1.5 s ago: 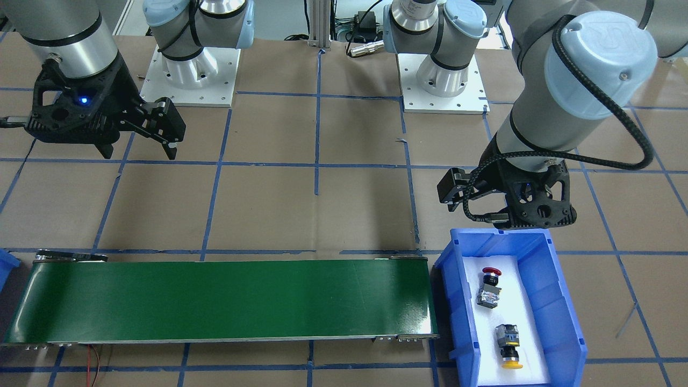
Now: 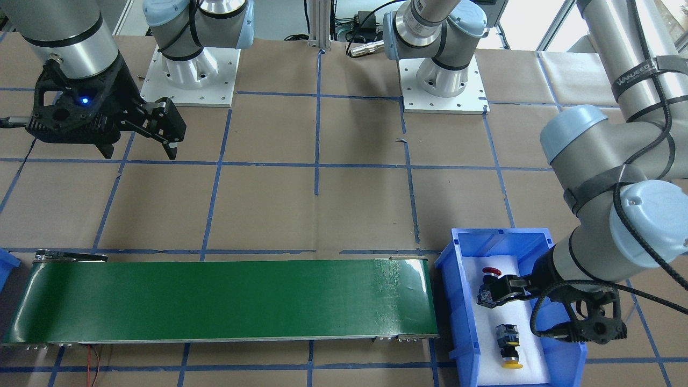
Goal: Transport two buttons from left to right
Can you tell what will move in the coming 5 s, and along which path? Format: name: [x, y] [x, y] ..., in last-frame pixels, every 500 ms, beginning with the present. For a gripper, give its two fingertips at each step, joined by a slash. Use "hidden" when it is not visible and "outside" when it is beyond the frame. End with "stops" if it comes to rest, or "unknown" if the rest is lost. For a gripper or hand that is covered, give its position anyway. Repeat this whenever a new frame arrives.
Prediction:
yellow push button: [509, 346] [509, 346] [509, 346] [509, 346] [509, 346] [509, 346] [509, 346] [515, 342] [516, 328] [474, 288] [438, 281]
robot's left gripper: [548, 294]/[500, 298] [538, 313]/[492, 315] [532, 330]/[487, 332] [527, 338]/[484, 339] [523, 341]/[480, 342] [526, 342]/[484, 343] [524, 342]/[487, 343] [513, 342]/[496, 343] [533, 318]/[516, 319] [502, 261]/[484, 262] [434, 272]/[416, 275]

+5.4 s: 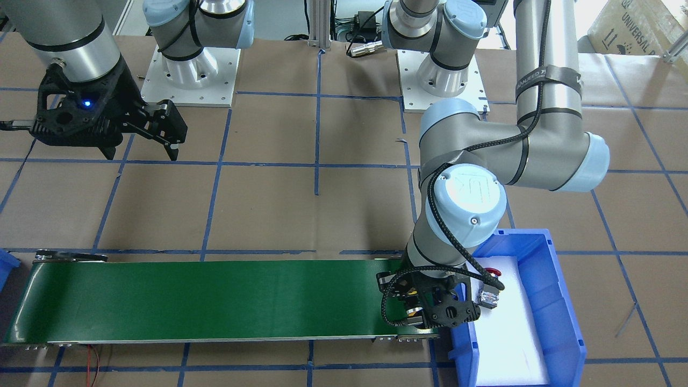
yellow push button: [410, 300] [405, 298] [400, 296] [393, 296] [386, 296] [380, 296] [373, 296] [367, 296] [360, 296] [354, 297] [347, 297]
robot's left gripper: [417, 292]/[401, 295] [412, 291]/[397, 294] [421, 288]/[394, 293] [481, 296]/[432, 302] [538, 303]/[489, 306] [542, 302]/[496, 303] [518, 295]/[491, 296] [508, 288]/[482, 289] [504, 286]/[479, 286] [499, 282]/[474, 282] [499, 283]/[475, 282]

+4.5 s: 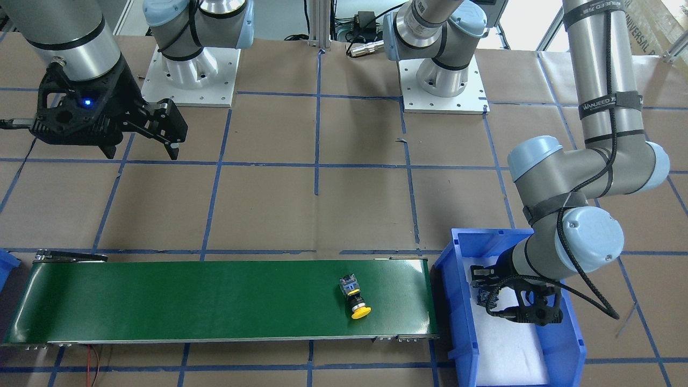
yellow push button: [355, 297] [348, 297] [341, 297] [334, 297] [327, 297] [320, 298] [314, 298] [307, 298] [300, 298] [293, 298] [287, 298]
red push button: [489, 288] [489, 288] [489, 288] [489, 288] [489, 288] [489, 288] [496, 290] [497, 267] [498, 240] [476, 247] [441, 274]
robot's left gripper: [499, 282]/[474, 282] [499, 283]/[475, 282] [502, 284]/[472, 282] [503, 285]/[472, 284] [502, 288]/[471, 287] [499, 290]/[472, 288] [503, 293]/[484, 292] [518, 268]/[497, 267] [519, 236]/[496, 235] [480, 234]/[456, 235] [447, 271]/[425, 271]
robot's right gripper: [174, 156]/[116, 155] [174, 156]/[116, 155] [174, 156]/[117, 155] [174, 155]/[116, 155] [176, 156]/[118, 156] [178, 157]/[121, 157] [212, 173]/[158, 179] [246, 206]/[196, 218] [281, 240]/[235, 252] [293, 258]/[248, 270] [299, 267]/[254, 280]

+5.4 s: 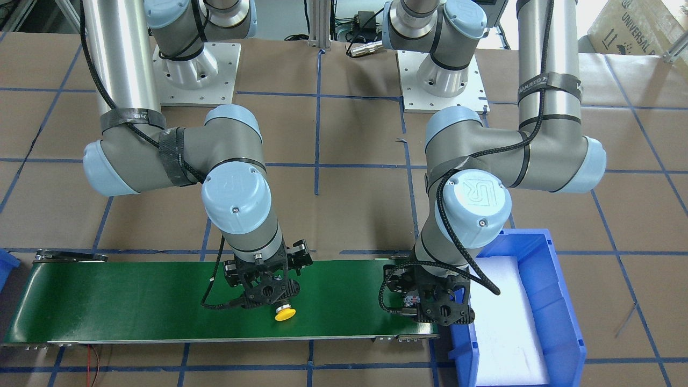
yellow push button: [281, 299] [240, 298] [198, 297] [157, 297] hidden hidden hidden hidden hidden hidden hidden
red push button: [411, 297] [405, 298] [399, 300] [393, 302] [386, 302] [379, 302] [372, 302] [365, 302] [357, 303] [350, 303] [343, 303]
robot's left gripper: [425, 293]/[404, 292] [416, 301]/[395, 301] [427, 302]/[389, 301] [449, 294]/[401, 293] [482, 264]/[430, 265] [501, 218]/[447, 221] [509, 199]/[457, 203] [511, 199]/[458, 203] [528, 198]/[477, 204] [537, 197]/[484, 204] [538, 196]/[486, 202]
robot's right gripper: [298, 271]/[255, 283] [285, 279]/[264, 285] [263, 283]/[247, 287] [173, 275]/[155, 280] [47, 248]/[26, 253] outside outside outside outside outside outside

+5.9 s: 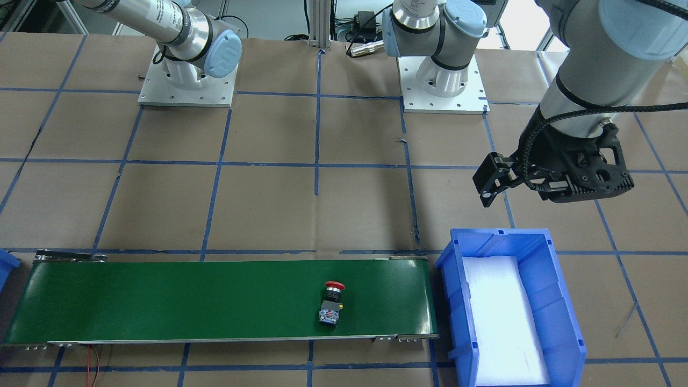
red push button: [331, 303] [323, 303] [316, 303] [310, 304] [303, 304] [295, 304] [288, 304] [280, 305] [273, 305] [266, 305] [259, 305]
robot's right gripper: outside outside outside outside outside [36, 297]/[3, 307] [108, 296]/[78, 300] [173, 294]/[144, 294] [212, 293]/[184, 291] [236, 304]/[205, 299] [240, 321]/[208, 316]

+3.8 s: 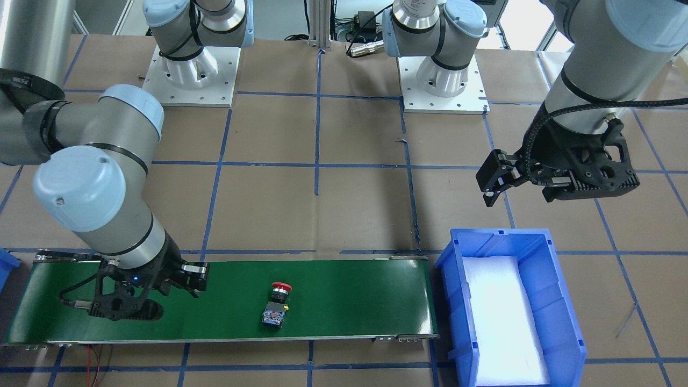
red push button: [276, 305] [269, 305] [262, 305] [255, 305] [248, 306] [241, 306] [235, 306] [207, 304] [135, 298] [62, 292] hidden
robot's left gripper: [542, 198]/[488, 203] [542, 199]/[488, 204] [543, 199]/[489, 204] [550, 199]/[497, 204] [550, 212]/[497, 217] [540, 213]/[488, 218] stops
robot's right gripper: [196, 293]/[167, 292] [228, 297]/[200, 294] [237, 316]/[206, 311] [242, 322]/[210, 317] [250, 322]/[219, 317] [250, 321]/[219, 316] [249, 320]/[221, 316] [236, 323]/[216, 321] [182, 327]/[159, 326] [91, 313]/[67, 316] outside

